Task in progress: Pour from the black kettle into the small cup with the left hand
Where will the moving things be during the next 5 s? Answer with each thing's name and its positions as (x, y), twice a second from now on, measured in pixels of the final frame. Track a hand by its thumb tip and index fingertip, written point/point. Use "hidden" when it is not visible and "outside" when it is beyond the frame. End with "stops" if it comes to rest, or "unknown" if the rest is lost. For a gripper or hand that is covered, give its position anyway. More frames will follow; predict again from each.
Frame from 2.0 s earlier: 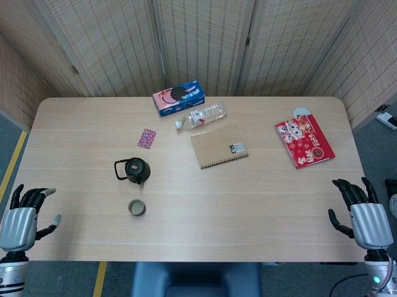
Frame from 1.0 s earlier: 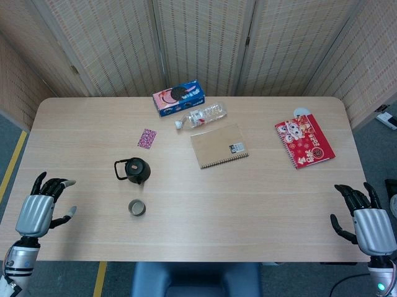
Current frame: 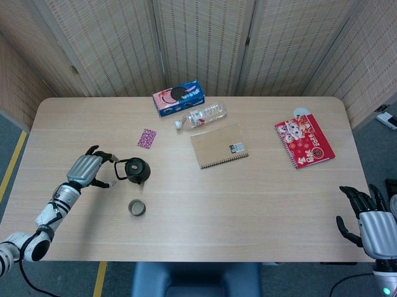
black kettle: (135, 170) (135, 170) (135, 170) (136, 172) (136, 173) (136, 173) (136, 173) (136, 173) (135, 174) (133, 176) (131, 178)
left robot hand: (116, 181)/(118, 161) (124, 168)/(116, 153) (125, 174)/(117, 159) (127, 181)/(118, 167) (125, 181)/(117, 167) (133, 192)/(128, 173) (132, 195)/(127, 178) (131, 198)/(126, 180) (130, 200)/(125, 182) (129, 203)/(124, 184) (129, 204)/(121, 186)

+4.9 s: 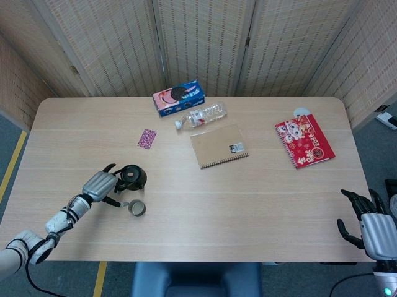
black kettle: (131, 178) (129, 179) (125, 180) (124, 184) (124, 182) (123, 178) (117, 180) (112, 186) (111, 192) stops
left robot hand: (129, 204)/(122, 185) (127, 204)/(119, 190) (130, 201)/(123, 180) (133, 194)/(125, 180) (133, 186)/(124, 177) (132, 178)/(121, 174) (126, 176)/(115, 176) (121, 179)/(110, 181) (123, 187)/(112, 187) (123, 190)/(112, 190) (127, 193)/(114, 191)
right robot hand: (339, 220)/(341, 191) (339, 220)/(341, 191) (340, 219)/(342, 190) (342, 219)/(344, 189) (343, 218)/(346, 189) (344, 217)/(347, 188) (341, 211)/(342, 181) (336, 207)/(336, 177) stops

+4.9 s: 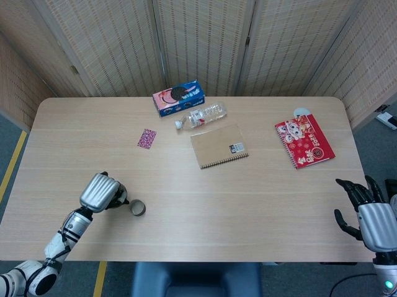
left robot hand: (126, 192)/(114, 191) (130, 194)/(117, 192) (131, 196)/(118, 194) (132, 196)/(119, 194) (132, 196)/(119, 194) (133, 197)/(120, 194) (132, 197)/(119, 194) (131, 197)/(118, 194) (130, 197)/(117, 194) (132, 197)/(118, 194) (131, 193)/(117, 191)

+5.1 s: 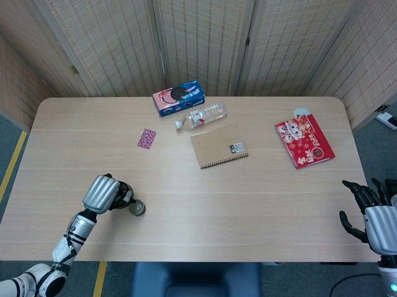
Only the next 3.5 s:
black kettle: (118, 195) (125, 189) (124, 182) (122, 177) stops
left robot hand: (131, 192)/(117, 190) (130, 180)/(118, 182) (134, 173)/(120, 175) (136, 169)/(121, 170) (139, 173)/(124, 171) (140, 178)/(126, 172) (135, 172)/(123, 165) (109, 179)/(102, 165)

